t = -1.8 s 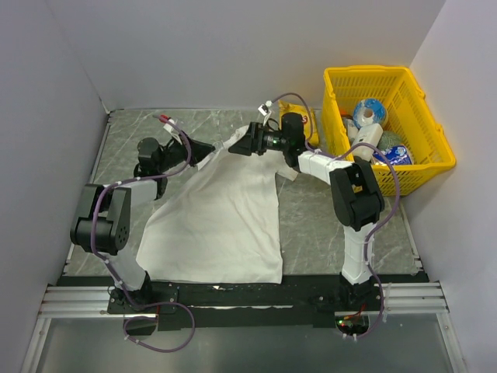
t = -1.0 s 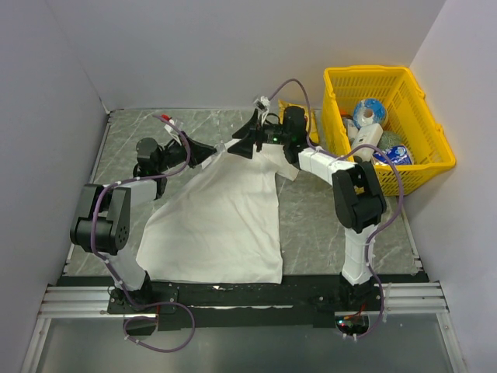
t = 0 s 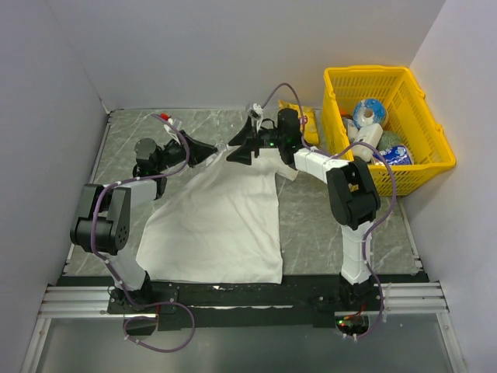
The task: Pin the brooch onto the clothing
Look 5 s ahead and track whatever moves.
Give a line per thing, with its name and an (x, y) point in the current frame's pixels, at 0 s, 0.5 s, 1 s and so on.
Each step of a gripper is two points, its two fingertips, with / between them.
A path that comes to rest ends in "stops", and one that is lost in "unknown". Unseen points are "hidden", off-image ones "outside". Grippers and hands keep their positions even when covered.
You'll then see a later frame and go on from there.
robot's right gripper: (226, 159)/(228, 144) (219, 154)/(220, 142) (218, 153)/(218, 148) (218, 151)/(218, 151) (222, 165)/(222, 152) (227, 160)/(228, 148) (226, 154)/(226, 144) (225, 154)/(224, 146) (222, 154)/(222, 147) stops

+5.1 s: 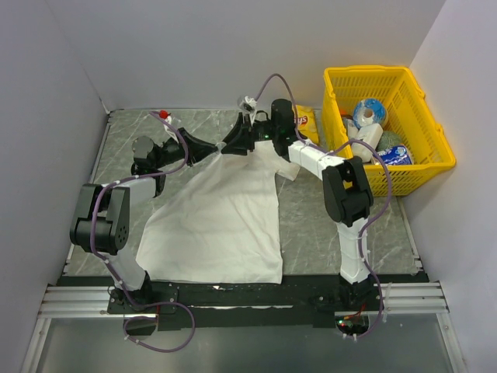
robot's right gripper: (220, 151)/(220, 145) (218, 152)/(217, 145) (229, 165)/(227, 153) (230, 152)/(227, 143) (225, 162)/(222, 155) (220, 164)/(218, 157) (218, 160)/(217, 157) stops

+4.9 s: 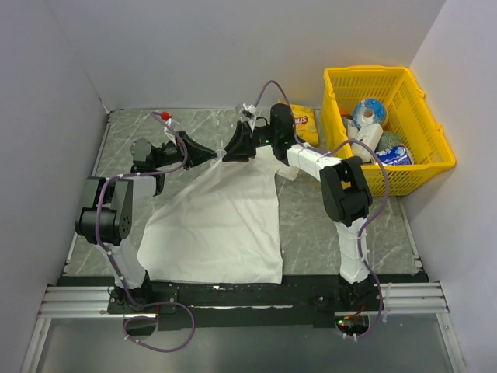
small round gold brooch: (221, 154) (220, 153) (221, 154) (219, 152) (219, 151) (217, 150) (216, 148) (214, 147) (211, 148) stops
robot's left gripper: (216, 154)/(216, 154) (216, 154)/(216, 154) (216, 154)/(216, 154) (217, 154)/(217, 154) (216, 153)/(216, 153) (214, 151)/(214, 151) (213, 149)/(213, 149) (212, 147)/(212, 147) (212, 146)/(212, 146) (207, 149)/(207, 149) (206, 150)/(206, 150)
robot's right gripper: (222, 160)/(220, 155) (220, 157)/(219, 154) (223, 162)/(221, 156) (221, 159)/(220, 156) (219, 157)/(219, 156) (217, 155)/(217, 154) (216, 154)/(216, 153) (214, 152)/(214, 151) (213, 151)/(213, 151) (210, 153)/(210, 153) (209, 153)/(209, 153)

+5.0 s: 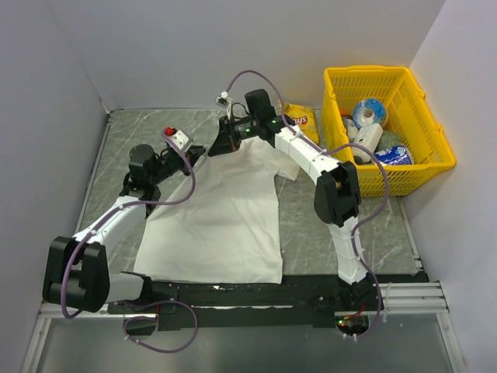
small round gold brooch: (207, 149) (206, 151) (205, 152) (204, 153) (218, 138) (224, 131) (216, 143) (212, 152) (210, 155) (213, 154) (212, 151)
robot's left gripper: (206, 149)/(206, 149) (204, 150)/(204, 150) (203, 152)/(203, 152) (202, 152)/(202, 152) (202, 151)/(202, 151) (203, 150)/(203, 150) (191, 140)/(207, 155) (204, 148)/(211, 157) (207, 154)/(212, 160) (212, 156)/(212, 156) (210, 153)/(210, 153)
robot's right gripper: (209, 153)/(209, 153) (208, 154)/(208, 154) (207, 155)/(208, 155) (207, 156)/(207, 156) (217, 141)/(217, 141) (223, 136)/(223, 136) (219, 146)/(219, 146) (213, 158)/(213, 158) (213, 159)/(213, 158) (213, 158)/(213, 157) (214, 163)/(214, 151)

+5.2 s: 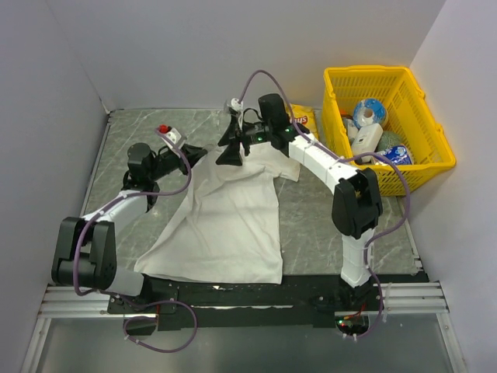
small round gold brooch: (210, 148) (211, 152) hidden (256, 211) (256, 211) (256, 211) (256, 211) (256, 211) (256, 211) (245, 197) (214, 169)
robot's left gripper: (206, 151)/(206, 151) (213, 156)/(213, 156) (232, 186)/(242, 197) (224, 119)/(247, 127) (203, 183)/(221, 176) (207, 186)/(222, 178) (210, 182)/(222, 176) (201, 180)/(217, 173) (204, 190)/(214, 185) (208, 170)/(208, 170) (153, 145)/(153, 145)
robot's right gripper: (216, 162)/(218, 144) (241, 146)/(255, 136) (247, 136)/(265, 133) (248, 130)/(268, 131) (255, 154)/(274, 156) (258, 164)/(278, 164) (257, 164)/(277, 164) (256, 162)/(276, 162) (256, 163)/(276, 163) (256, 165)/(276, 165) (254, 167)/(273, 167)

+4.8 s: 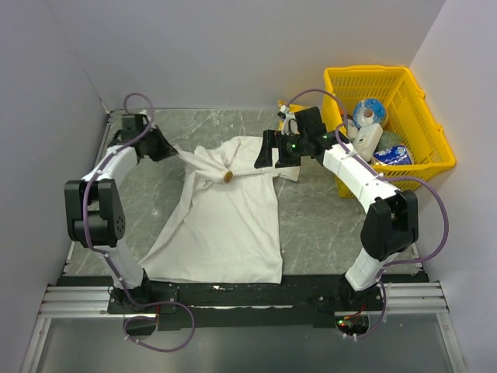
white T-shirt: (224, 211) (216, 205) (210, 202) (204, 201) (203, 201) (203, 201) (203, 200) (203, 198) stops
small round gold brooch: (228, 176) (191, 157) (173, 154) (168, 153) (168, 152) (168, 152) hidden hidden (175, 147) stops
robot's left gripper: (176, 152)/(176, 152) (131, 132)/(131, 132) (115, 137)/(115, 137) (111, 134)/(121, 125) (170, 113)/(171, 113) (204, 142)/(204, 142) (208, 149)/(208, 149) (210, 141)/(210, 141) (216, 134)/(219, 133) (197, 114)/(197, 114) (171, 206)/(171, 206)
robot's right gripper: (256, 166)/(275, 166) (250, 172)/(268, 171) (249, 179)/(268, 179) (249, 175)/(268, 175) (248, 164)/(268, 164) (248, 160)/(269, 162) (252, 159)/(273, 162) (262, 155)/(283, 159) (263, 156)/(284, 160) (258, 167)/(279, 166) (252, 225)/(252, 225)

